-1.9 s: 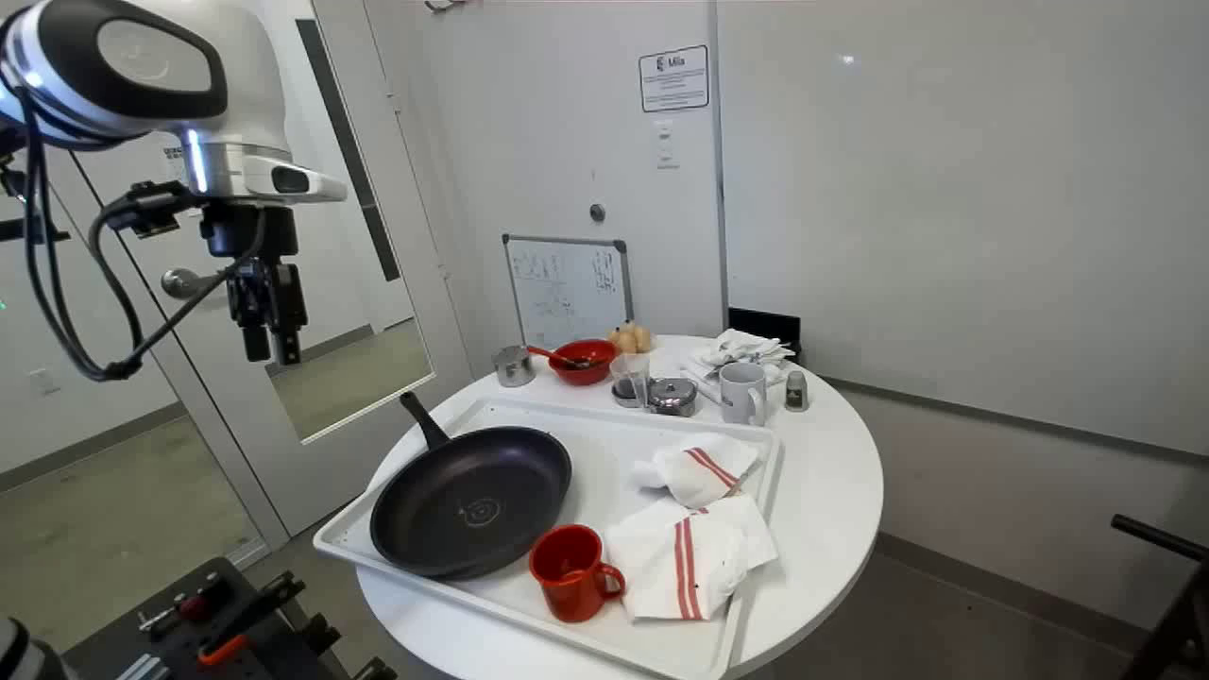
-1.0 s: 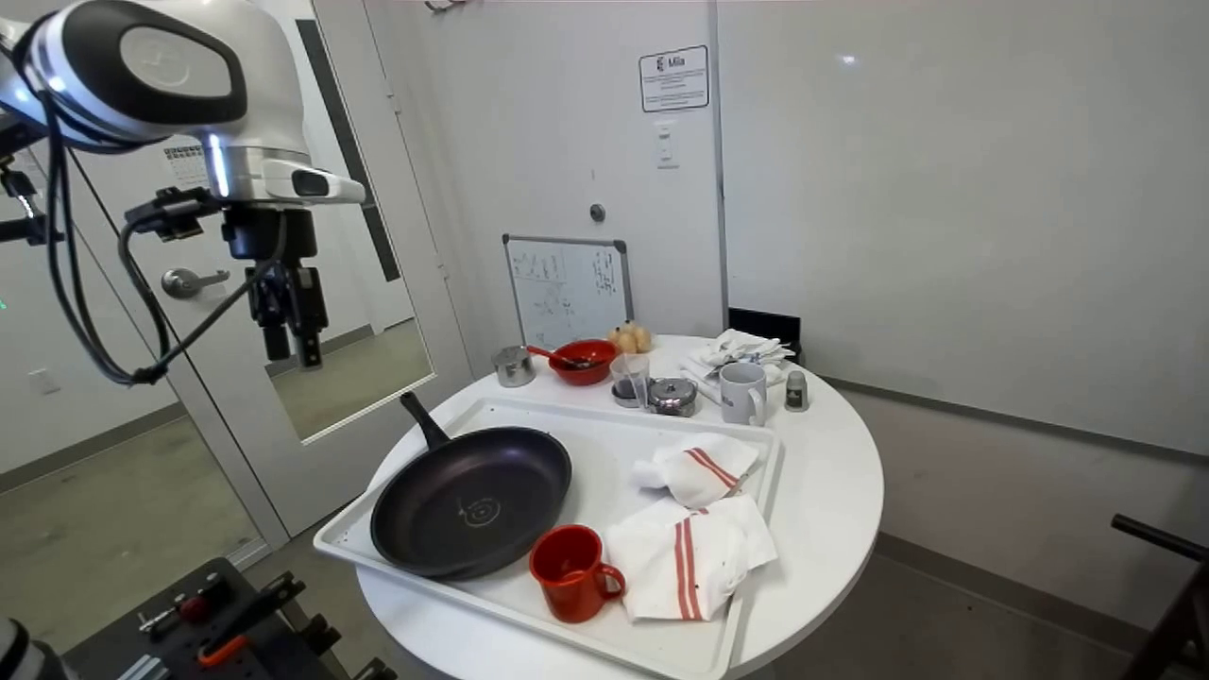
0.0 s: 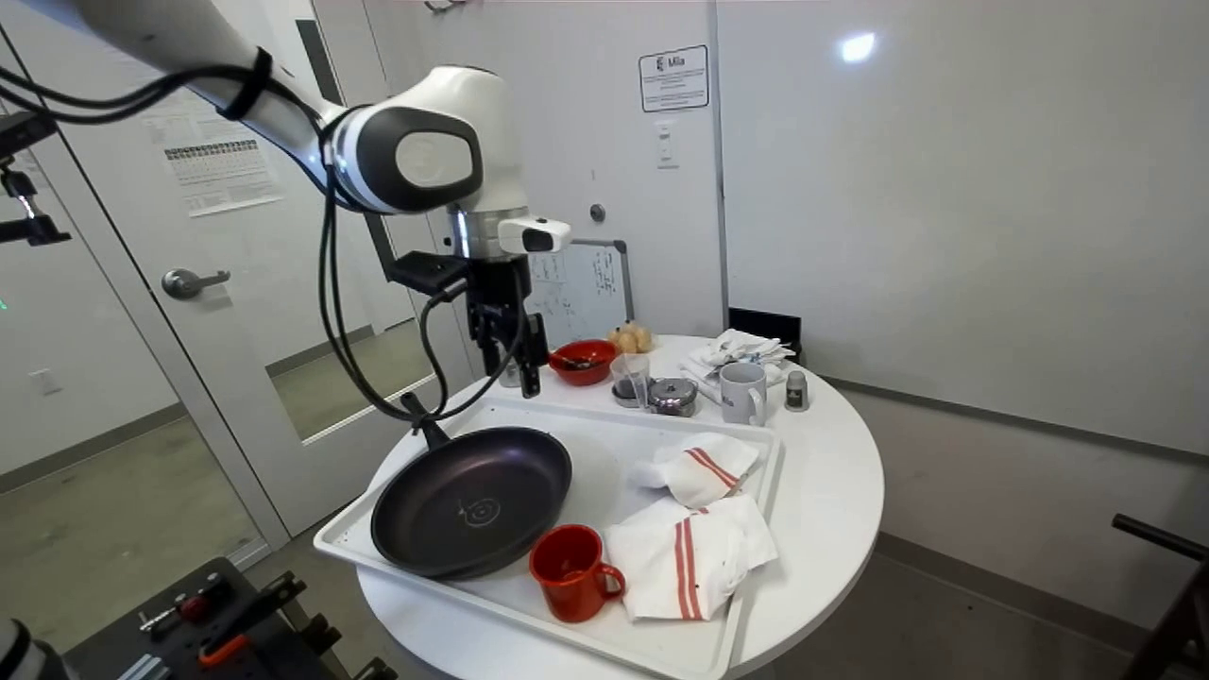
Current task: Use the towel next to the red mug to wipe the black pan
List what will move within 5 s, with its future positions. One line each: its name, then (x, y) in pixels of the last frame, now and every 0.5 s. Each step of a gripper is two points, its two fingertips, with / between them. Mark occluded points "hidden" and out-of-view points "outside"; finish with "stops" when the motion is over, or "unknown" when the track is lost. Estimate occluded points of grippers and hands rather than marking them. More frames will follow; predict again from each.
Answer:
gripper: (532, 395)/(497, 376) (591, 424)/(555, 399) (602, 441)/(573, 407) (607, 450)/(578, 415) (650, 503)/(624, 463) (686, 547)/(661, 504) (686, 565)/(663, 517) (681, 577)/(661, 527) (685, 593)/(665, 542) (690, 586)/(673, 547) (687, 573)/(681, 560)

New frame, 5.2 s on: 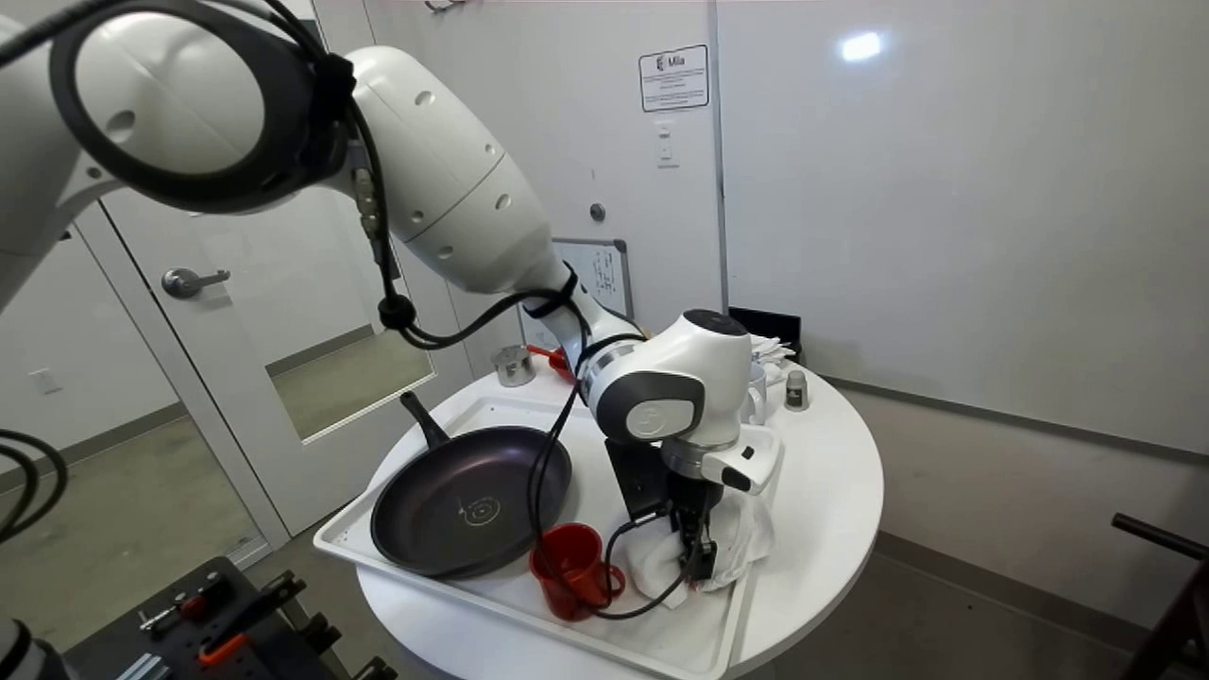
white towel with red stripes: (697, 550) (701, 533) (695, 505) (661, 451) (606, 418) (549, 428) (491, 438) (491, 456) (491, 474) (492, 491) (500, 493)
gripper: (686, 572)/(682, 563) (688, 557)/(688, 557) (679, 534)/(679, 534) (651, 477)/(651, 477) (587, 440)/(587, 440) (526, 445)/(526, 445) (485, 464)/(485, 464) (472, 497)/(472, 497) (481, 512)/(481, 512) (499, 510)/(476, 505) (509, 508)/(487, 502)

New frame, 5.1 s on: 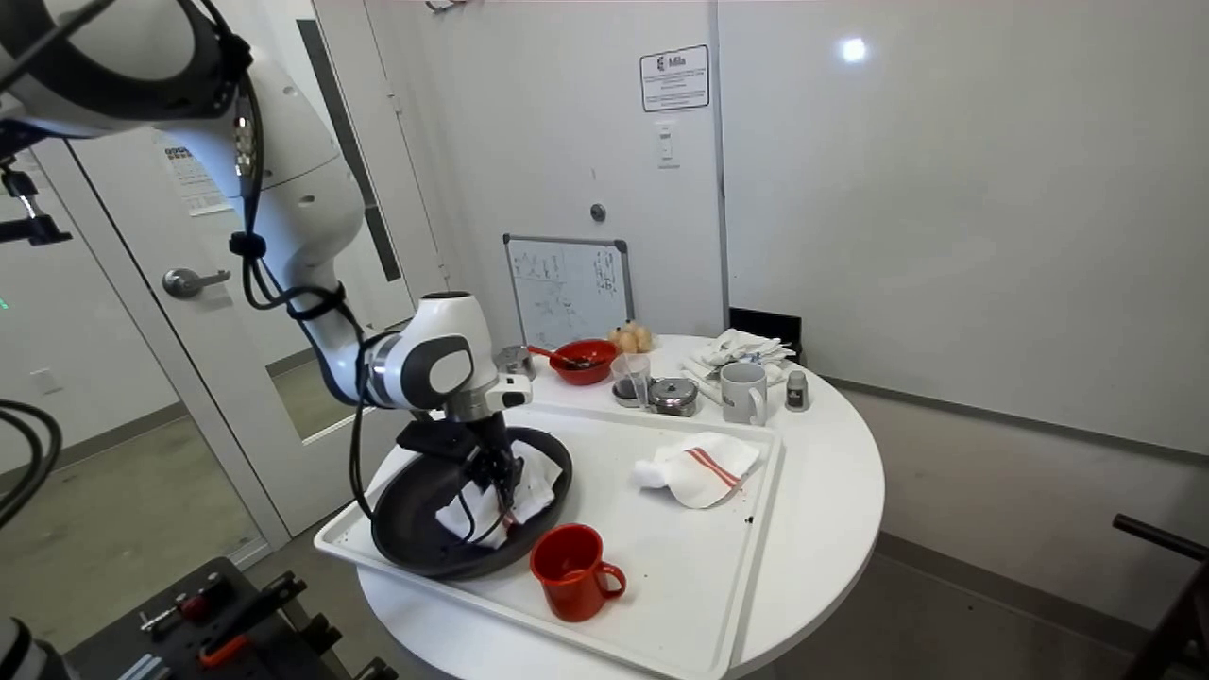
white towel with red stripes: (502, 493) (510, 495) (520, 499) (518, 497) (490, 490) (480, 487) (503, 497) (505, 505) (485, 510) (465, 513) (448, 512)
gripper: (508, 508)/(492, 503) (511, 507)/(503, 504) (541, 516)/(534, 512) (533, 514)/(526, 510) (496, 502)/(489, 500) (482, 501)/(474, 499) (514, 510)/(507, 507) (544, 525)/(537, 521) (519, 522)/(512, 519) (470, 530)/(462, 527) (446, 533)/(437, 531)

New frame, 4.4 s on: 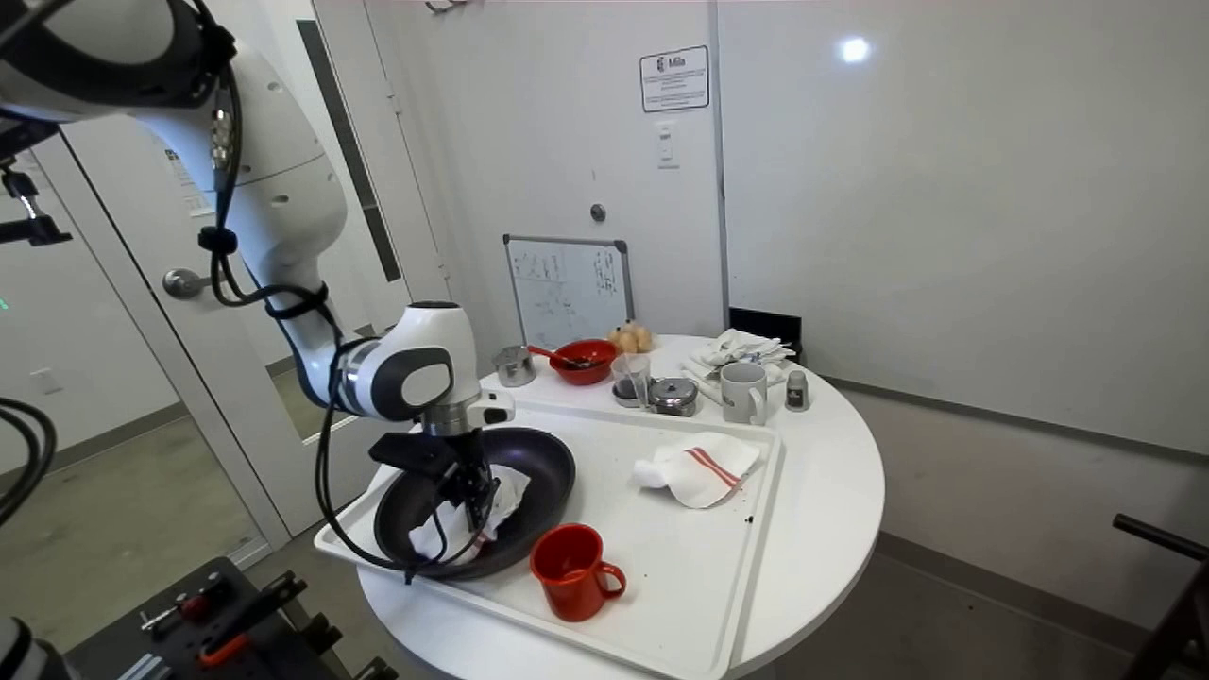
white towel with red stripes: (468, 514) (452, 512) (435, 510) (455, 505) (482, 499) (498, 501) (514, 508) (514, 511) (489, 523) (475, 529) (470, 527)
gripper: (477, 528)/(469, 525) (450, 533)/(442, 531) (437, 528)/(428, 528) (461, 517)/(453, 516) (486, 510)/(478, 509) (503, 513)/(494, 511) (527, 525)/(519, 521) (527, 529)/(519, 525) (496, 546)/(487, 542) (482, 555)/(474, 551) (476, 552)/(467, 549)

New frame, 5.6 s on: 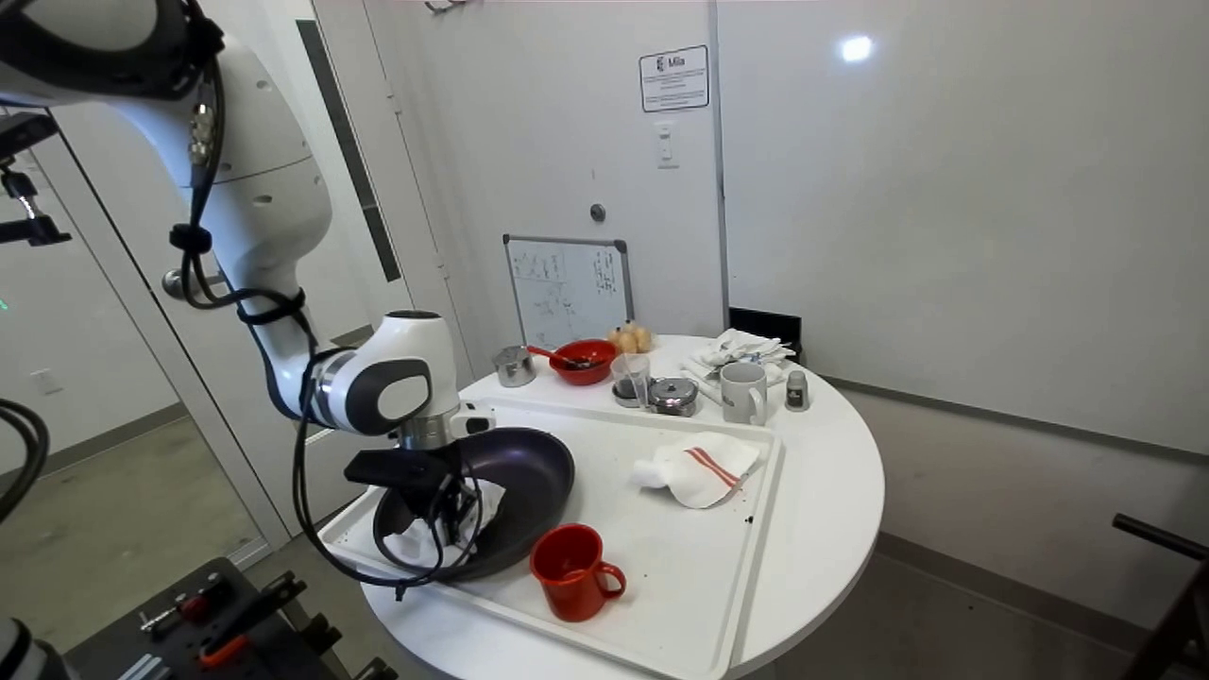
white towel with red stripes: (446, 523) (459, 517) (473, 510) (491, 502) (518, 490) (548, 477) (588, 463) (626, 450) (640, 455) (655, 461) (666, 471)
gripper: (452, 543)/(443, 541) (448, 541)/(439, 539) (474, 526)/(465, 524) (490, 519)/(481, 518) (511, 502)/(503, 500) (560, 482)/(551, 479) (601, 468)/(593, 464) (627, 460)/(619, 456) (653, 481)/(646, 476) (643, 475)/(639, 467) (650, 473)/(650, 464)

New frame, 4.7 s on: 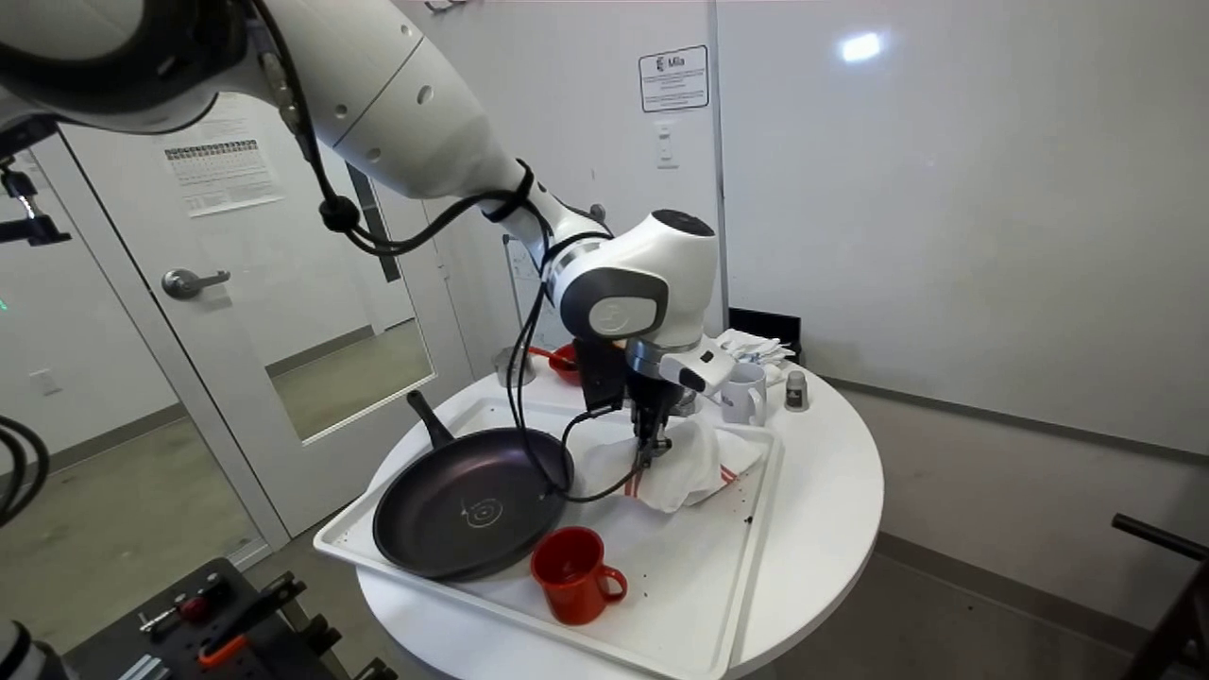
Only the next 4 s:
white towel with red stripes: (659, 463) (669, 475) (673, 493) (659, 531) (657, 538) (655, 545) stops
gripper: (645, 469)/(642, 461) (653, 475)/(654, 466) (657, 489)/(661, 480) (637, 522)/(642, 513) (629, 538)/(643, 517) (625, 545)/(654, 501) (638, 498)/(653, 450) (582, 477)/(580, 435) (524, 488)/(506, 456)

